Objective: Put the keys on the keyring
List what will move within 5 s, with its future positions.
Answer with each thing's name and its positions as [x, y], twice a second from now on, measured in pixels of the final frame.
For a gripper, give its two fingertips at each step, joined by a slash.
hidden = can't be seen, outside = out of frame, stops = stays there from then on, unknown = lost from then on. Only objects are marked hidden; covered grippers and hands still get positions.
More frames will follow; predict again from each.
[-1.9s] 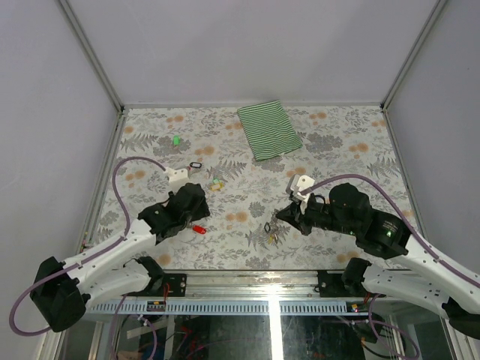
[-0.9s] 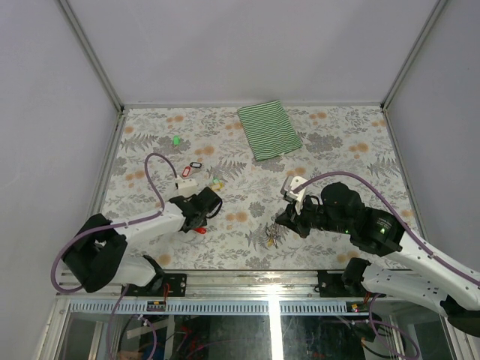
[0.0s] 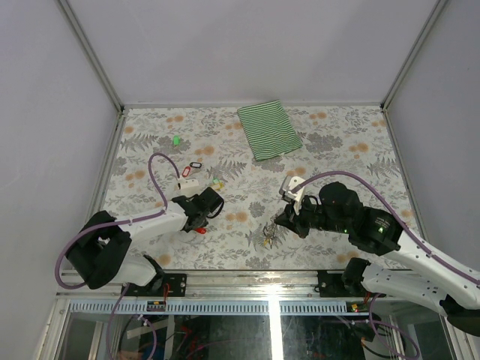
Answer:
key with red tag: [197, 229] [197, 229] [195, 231] [213, 221] [231, 211] [248, 204] [246, 206] [243, 209] stops
keyring with bunch of keys: [269, 232] [269, 232] [269, 234] [267, 234] [264, 234] [260, 233] [256, 230] [252, 227] [249, 225] stops
robot's left gripper: [191, 222]/[196, 221] [193, 223]/[195, 222] [194, 223]/[194, 223] [211, 205]/[211, 205] [233, 192]/[233, 192] [249, 197]/[249, 197] [242, 193]/[242, 193] [240, 204]/[240, 204] [241, 205]/[241, 205] stops
robot's right gripper: [275, 220]/[275, 220] [275, 221]/[275, 221] [274, 222]/[274, 222] [274, 216]/[274, 216] [271, 222]/[271, 222] [263, 222]/[263, 222] [252, 218]/[252, 218] [251, 213]/[251, 213] [249, 212]/[249, 212] stops

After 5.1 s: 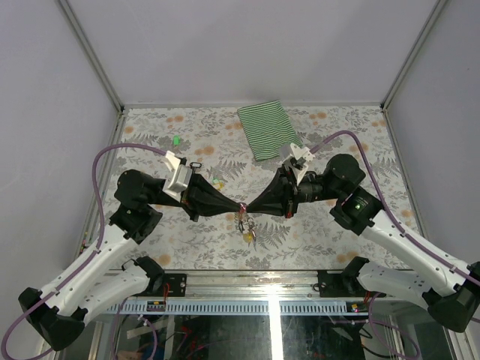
key with red tag: [241, 211] [242, 210] [242, 209] [244, 208] [249, 206] [250, 203] [252, 202] [254, 202] [255, 206] [254, 214] [254, 219]
keyring with bunch of keys: [247, 224] [249, 221] [251, 218] [251, 213] [253, 209] [254, 206] [255, 205] [258, 205] [258, 210] [257, 219] [257, 225]
robot's left gripper: [241, 207]/[241, 207] [241, 207]/[241, 207] [241, 207]/[241, 207] [242, 200]/[241, 205] [237, 181]/[238, 193] [248, 179]/[248, 191] [254, 181]/[254, 188] [256, 186]/[256, 186] [257, 190]/[257, 191] [257, 204]/[257, 205] [258, 212]/[258, 212]
robot's right gripper: [247, 208]/[247, 208] [249, 205]/[249, 205] [250, 201]/[250, 201] [252, 197]/[252, 197] [255, 194]/[255, 194] [256, 188]/[256, 188] [257, 188]/[257, 188] [258, 187]/[258, 187] [265, 193]/[266, 186] [264, 207]/[265, 196] [260, 211]/[260, 203]

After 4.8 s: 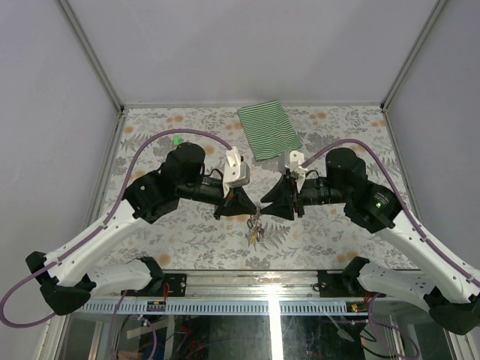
key with red tag: [253, 220] [256, 219] [258, 218] [260, 215] [259, 215] [259, 215] [259, 214] [259, 213] [259, 211] stops
keyring with bunch of keys: [256, 226] [259, 225] [262, 224] [264, 221] [265, 222] [265, 221] [265, 219] [264, 217] stops
robot's left gripper: [258, 211]/[258, 211] [258, 211]/[258, 211] [254, 206]/[254, 214] [255, 204]/[255, 213] [256, 200]/[256, 210] [259, 202]/[259, 207] [260, 206]/[260, 206] [259, 205]/[259, 205] [259, 204]/[259, 204] [257, 198]/[257, 205] [260, 195]/[260, 205]
robot's right gripper: [261, 211]/[261, 201] [258, 210]/[258, 207] [262, 209]/[262, 209] [265, 207]/[265, 207] [264, 206]/[264, 206] [264, 206]/[264, 206] [264, 205]/[264, 205] [265, 200]/[265, 200] [262, 197]/[262, 197] [267, 198]/[267, 198] [267, 198]/[267, 198]

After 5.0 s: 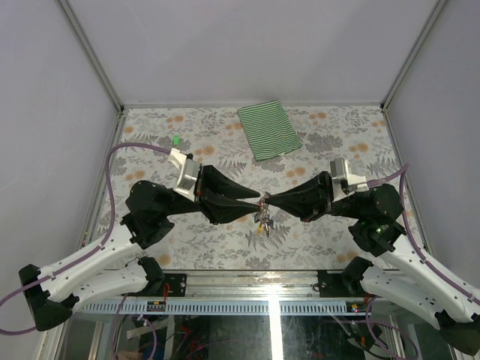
key with red tag: [262, 209] [263, 211] [263, 211] [264, 211] [262, 213] [257, 218] [259, 219] [259, 219] [262, 218] stops
keyring with bunch of keys: [263, 215] [264, 216] [265, 217] [265, 217] [266, 217] [263, 223] [262, 225] [263, 226] [265, 224] stops
robot's left gripper: [261, 195]/[261, 205] [264, 194]/[264, 203] [267, 195]/[267, 203] [267, 200]/[267, 200] [267, 202]/[267, 202] [263, 210]/[263, 211] [263, 212]/[263, 212] [263, 212]/[263, 212] [256, 205]/[256, 214] [260, 204]/[260, 214] [262, 205]/[262, 211]
robot's right gripper: [267, 198]/[267, 198] [268, 199]/[268, 199] [268, 199]/[268, 199] [268, 199]/[268, 199] [275, 206]/[276, 195] [266, 210]/[266, 199] [264, 213]/[264, 202] [262, 209]/[262, 208] [266, 207]/[266, 207] stops

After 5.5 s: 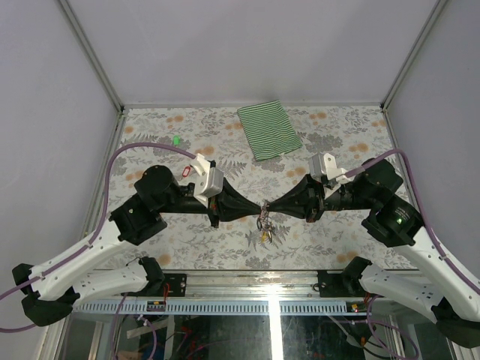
key with red tag: [263, 216] [261, 215] [261, 214] [263, 212] [264, 212] [267, 210] [267, 210] [267, 211] [266, 211] [262, 213] [253, 216]
robot's left gripper: [263, 210]/[263, 210] [260, 210]/[260, 210] [261, 208]/[261, 208] [262, 208]/[262, 208] [264, 208]/[264, 210] [256, 199]/[256, 209] [267, 195]/[267, 204] [270, 196]/[270, 203] [270, 202]/[270, 202] [264, 206]/[264, 207] [258, 209]/[258, 209]
robot's right gripper: [267, 206]/[267, 206] [267, 207]/[267, 207] [268, 203]/[268, 203] [270, 199]/[270, 199] [272, 196]/[272, 196] [272, 197]/[272, 197] [271, 198]/[271, 198] [270, 199]/[270, 199] [270, 199]/[270, 199] [277, 204]/[278, 191] [266, 209]/[267, 196]

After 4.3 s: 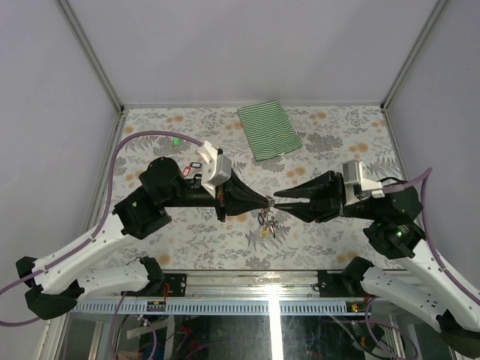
key with red tag: [265, 212] [256, 215] [251, 217] [251, 217] [250, 217] [256, 218] [263, 220] stops
keyring with bunch of keys: [267, 218] [261, 220] [259, 222] [258, 223] [258, 223] [263, 225] [268, 227] [266, 228] [265, 229] [266, 227] [267, 224]
robot's left gripper: [270, 202]/[270, 203] [260, 208]/[260, 208] [258, 209]/[258, 210] [258, 210]/[258, 210] [257, 209]/[257, 209] [253, 207]/[254, 215] [258, 201]/[258, 212] [262, 207]/[261, 218] [264, 209]/[264, 217] [264, 213]/[264, 213] [263, 212]/[263, 212]
robot's right gripper: [274, 203]/[274, 193] [269, 206]/[270, 192] [263, 209]/[263, 197] [258, 210]/[258, 202] [257, 207]/[257, 207] [263, 209]/[263, 209] [269, 210]/[269, 210] [268, 212]/[268, 212] [269, 212]/[269, 212] [269, 211]/[269, 211] [270, 208]/[270, 208]

